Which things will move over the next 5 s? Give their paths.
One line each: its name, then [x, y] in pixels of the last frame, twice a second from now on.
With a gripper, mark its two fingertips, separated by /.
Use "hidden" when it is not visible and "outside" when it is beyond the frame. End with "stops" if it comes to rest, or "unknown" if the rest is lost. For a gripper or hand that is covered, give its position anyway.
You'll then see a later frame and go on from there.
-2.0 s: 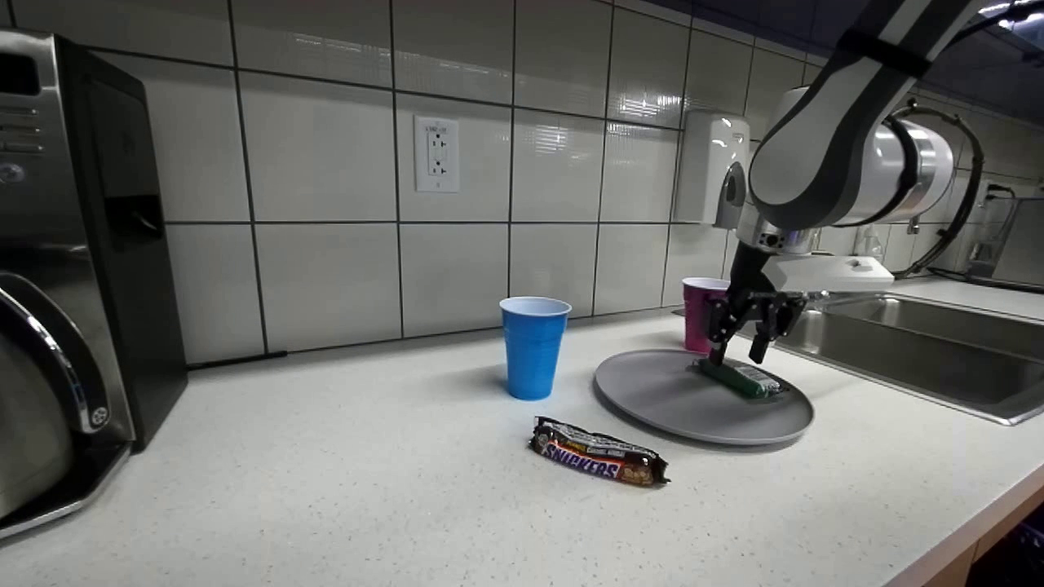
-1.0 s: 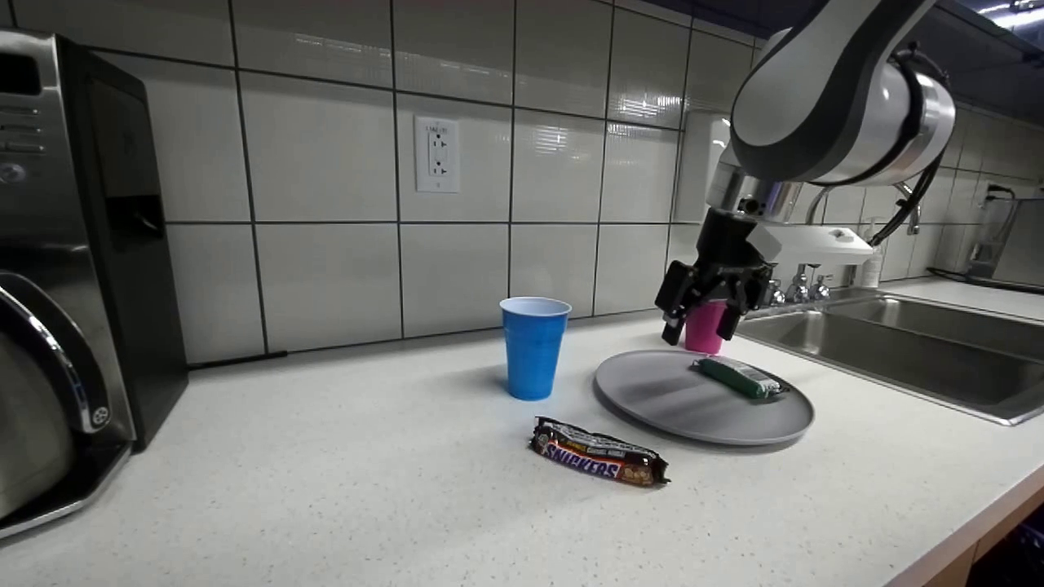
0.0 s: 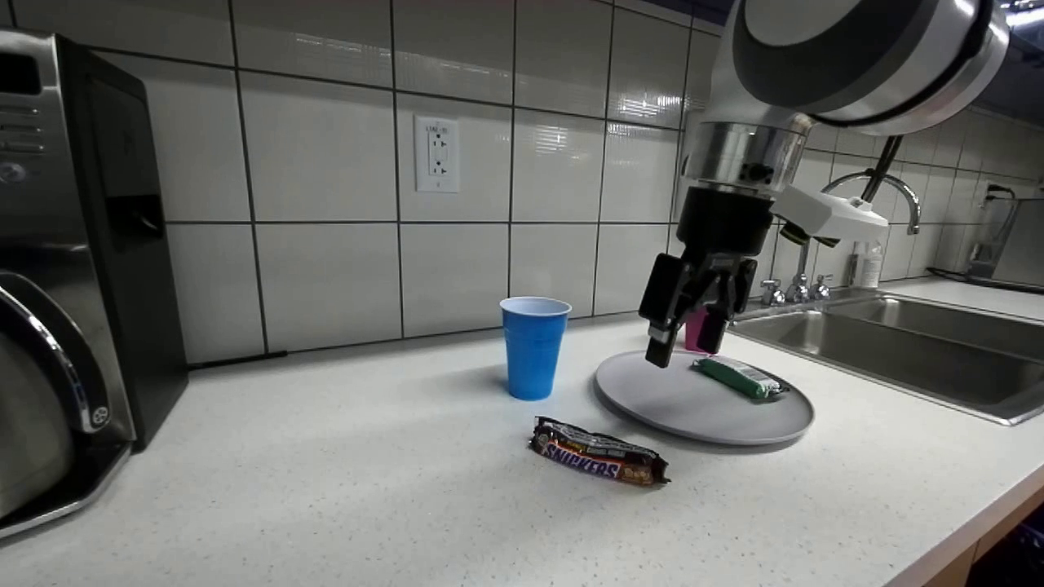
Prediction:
gripper: [702, 349]/[660, 364] [678, 360]/[641, 382] [666, 376]/[635, 405] [654, 399]/[631, 435] [642, 417]/[628, 460] [634, 426]/[627, 475] [620, 418]/[610, 467] [614, 419]/[598, 467] [610, 423]/[587, 471] [609, 432]/[588, 476] [602, 454]/[594, 471]

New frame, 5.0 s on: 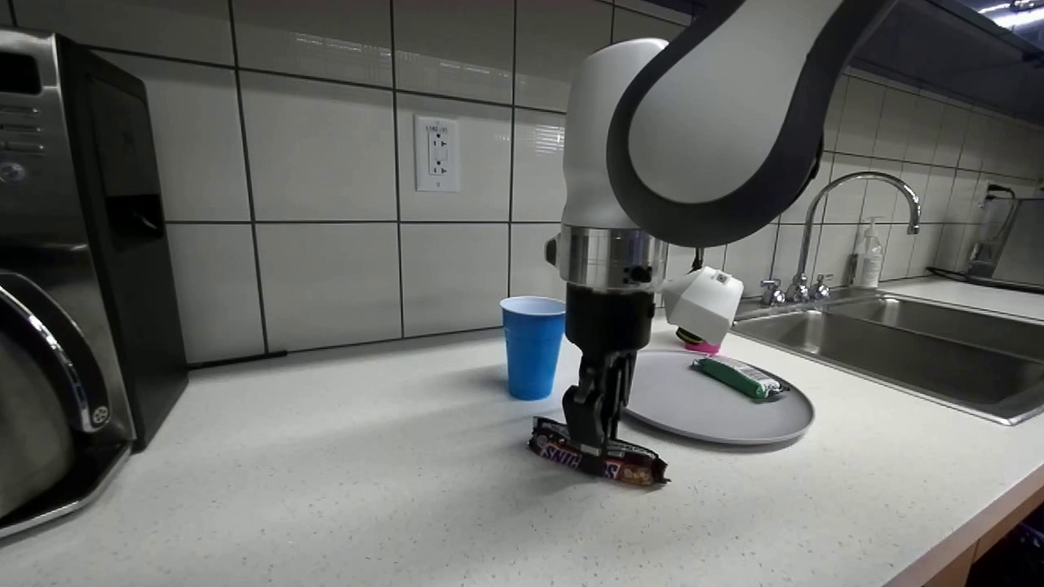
Snickers bar: [597, 453] [585, 436] [589, 410] [609, 385] [635, 371] [654, 367] [669, 367] [687, 384] [690, 387] stops
gripper: [602, 454]/[594, 471] [588, 440]/[581, 452] [586, 413]/[579, 422] [612, 387]/[605, 393] [639, 375]/[631, 380] [657, 371]/[649, 375] [674, 371]/[664, 374] [693, 387]/[683, 390] [701, 381]/[675, 389] [708, 356]/[659, 369] [711, 335]/[660, 346]

